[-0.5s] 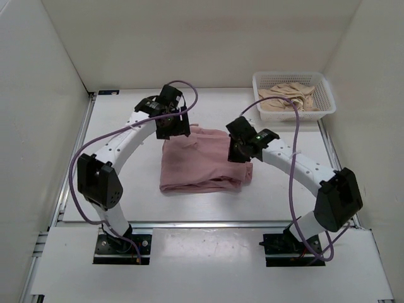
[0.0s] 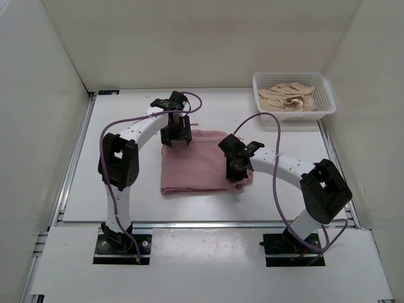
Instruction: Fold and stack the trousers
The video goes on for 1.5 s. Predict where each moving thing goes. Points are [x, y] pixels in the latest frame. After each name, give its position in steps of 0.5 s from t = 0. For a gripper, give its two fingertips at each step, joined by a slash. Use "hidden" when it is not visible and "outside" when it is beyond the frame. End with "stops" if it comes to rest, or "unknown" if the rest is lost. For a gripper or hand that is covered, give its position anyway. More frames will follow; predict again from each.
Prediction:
robot's left gripper: [172, 146]/[187, 144] [169, 142]/[185, 140] [166, 138]/[184, 135] [124, 122]/[147, 112]
robot's right gripper: [231, 180]/[231, 180] [235, 140]/[235, 140] [234, 143]/[244, 145] [267, 133]/[290, 140]

